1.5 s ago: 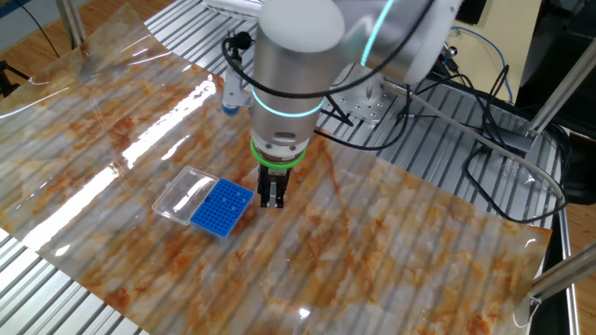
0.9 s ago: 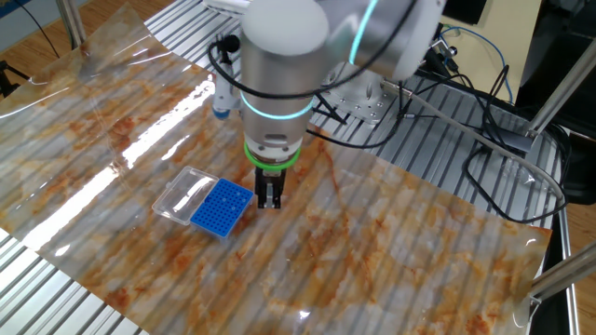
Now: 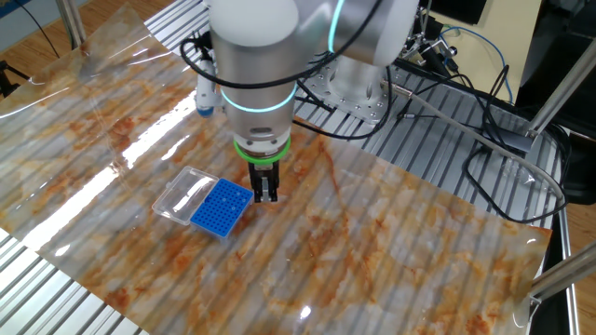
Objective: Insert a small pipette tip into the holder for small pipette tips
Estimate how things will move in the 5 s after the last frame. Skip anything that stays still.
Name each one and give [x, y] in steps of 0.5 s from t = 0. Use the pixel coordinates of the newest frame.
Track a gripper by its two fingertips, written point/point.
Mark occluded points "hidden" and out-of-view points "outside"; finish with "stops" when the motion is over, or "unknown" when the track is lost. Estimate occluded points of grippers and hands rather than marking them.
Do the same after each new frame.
small clear pipette tip: [266, 205] [263, 205] [260, 205] [256, 205] [248, 207] [239, 209] [232, 211] [227, 213] [224, 216] stops
gripper: [267, 196]/[267, 194] [266, 195]/[266, 194] [265, 194]/[265, 193] [259, 195]/[259, 194] [253, 196]/[252, 195] [245, 196]/[245, 195] [239, 196]/[239, 195] [236, 197]/[236, 196] [233, 200]/[232, 198] stops

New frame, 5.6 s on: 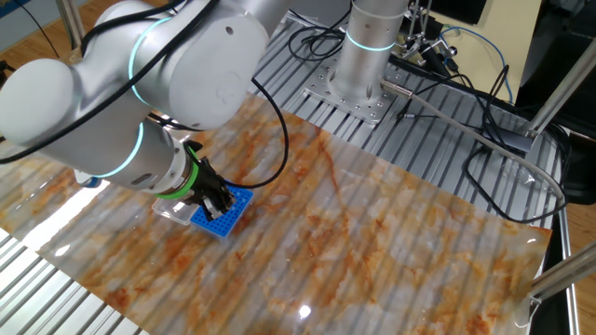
small clear pipette tip: [223, 218] [222, 218] [222, 217] [222, 216] [222, 214] [223, 213] [223, 210] [224, 207] [227, 204] stops

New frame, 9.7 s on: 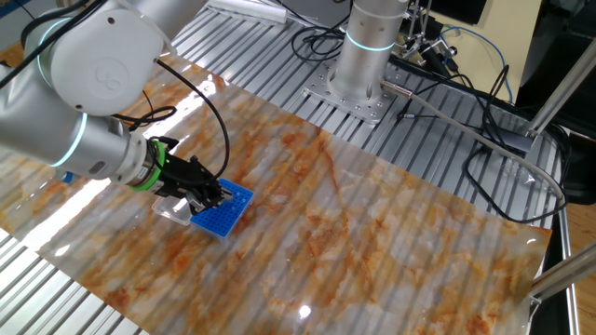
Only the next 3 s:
gripper: [231, 198]/[231, 197] [231, 198]/[231, 197] [231, 202]/[229, 194] [231, 194]/[228, 187] [236, 184]/[233, 179] [243, 177]/[242, 176] [248, 175]/[248, 175]

